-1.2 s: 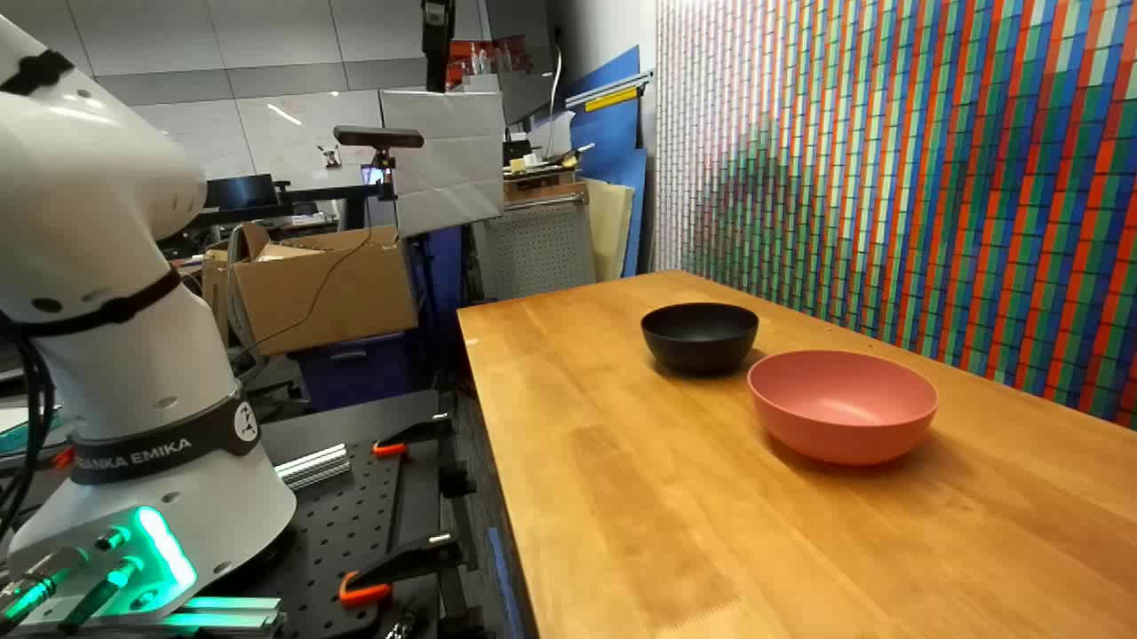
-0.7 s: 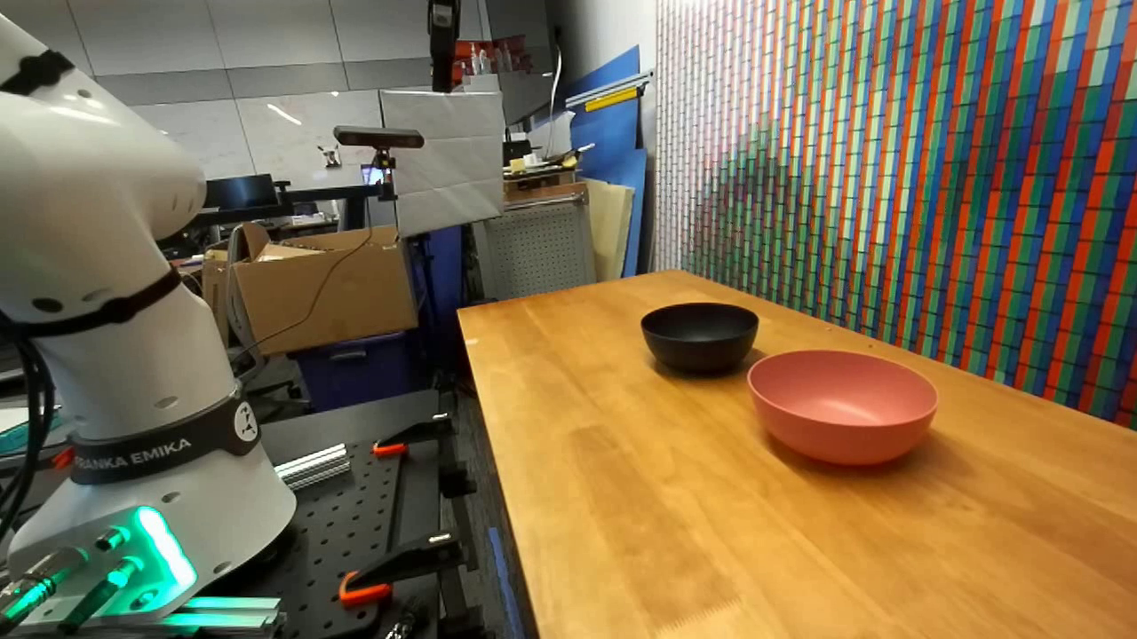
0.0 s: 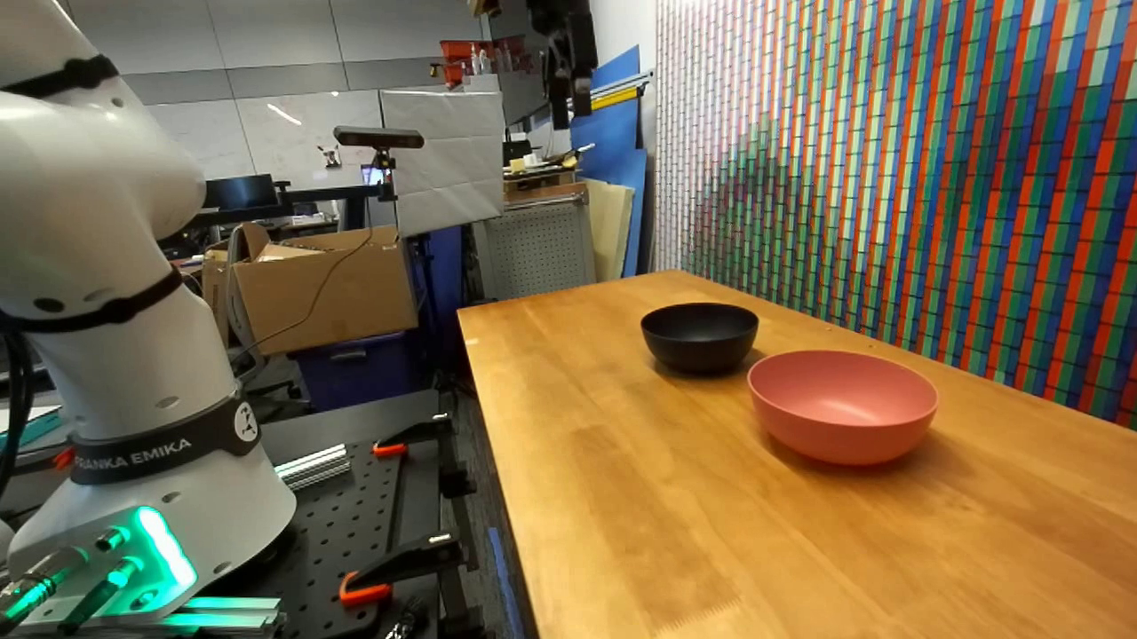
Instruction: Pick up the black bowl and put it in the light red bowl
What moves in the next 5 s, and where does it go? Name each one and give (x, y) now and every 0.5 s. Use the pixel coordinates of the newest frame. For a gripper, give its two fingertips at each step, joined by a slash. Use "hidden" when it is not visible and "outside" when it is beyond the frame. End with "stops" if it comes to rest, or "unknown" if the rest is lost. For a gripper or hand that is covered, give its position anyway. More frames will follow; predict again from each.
black bowl: (700, 337) (700, 337) (700, 337) (700, 337) (701, 337) (702, 337) (708, 338) (718, 339) (750, 315) (804, 261) (818, 280)
gripper: (584, 115)/(564, 129) (634, 187)/(609, 186) (649, 236)/(628, 228) (672, 274)/(650, 267) (673, 309)/(652, 300) (674, 333)/(660, 327) (691, 319)/(689, 319) (695, 317)/(694, 316) (708, 310)/(707, 310) (777, 234)/(776, 234) (790, 255)/(789, 255)

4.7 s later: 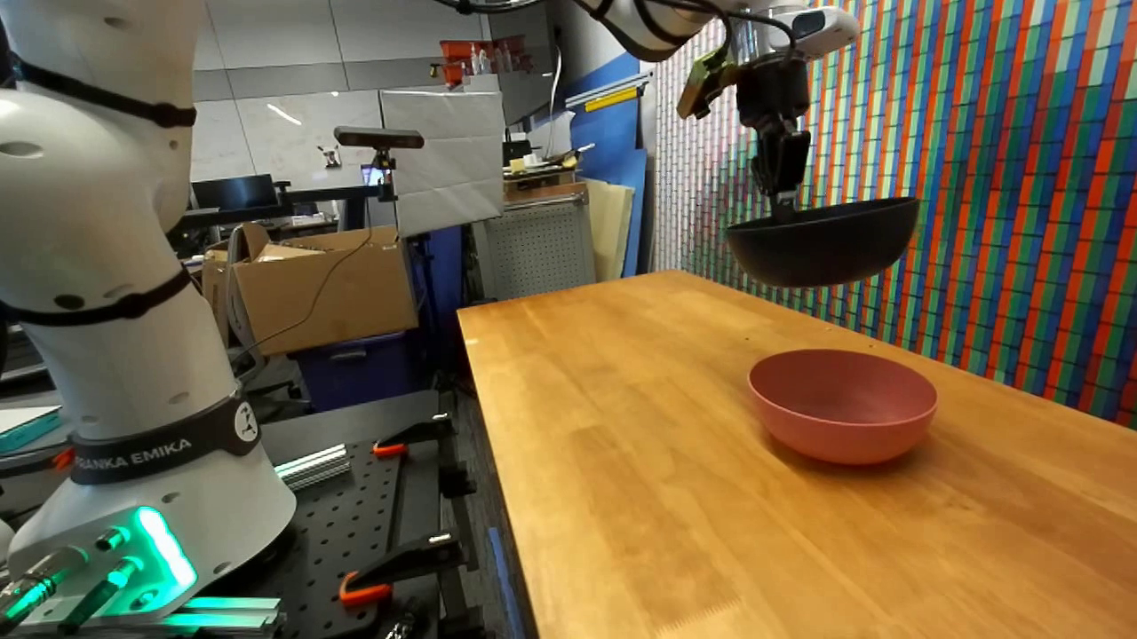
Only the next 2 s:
black bowl: (823, 241) (816, 300) (815, 316) (839, 375) (840, 376)
gripper: (788, 227)/(787, 227) (785, 273)/(784, 273) (784, 289)/(783, 289) (805, 286)/(793, 285) (784, 242)/(757, 242)

